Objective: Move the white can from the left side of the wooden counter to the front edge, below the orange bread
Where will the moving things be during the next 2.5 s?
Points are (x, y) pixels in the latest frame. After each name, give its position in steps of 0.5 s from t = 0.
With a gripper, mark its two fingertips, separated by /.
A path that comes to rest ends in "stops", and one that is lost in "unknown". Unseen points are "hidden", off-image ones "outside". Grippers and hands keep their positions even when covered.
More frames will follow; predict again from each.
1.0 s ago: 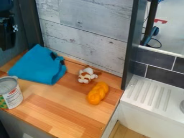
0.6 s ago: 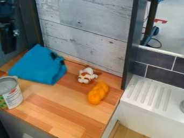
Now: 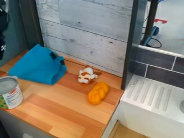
white can with gray lid: (8, 93) (8, 93) (9, 93) (16, 97) (34, 110) (53, 123)
black robot gripper: (0, 63)/(0, 60) outside outside (1, 93)/(3, 97) (9, 95)/(18, 100) (16, 96)/(33, 103)

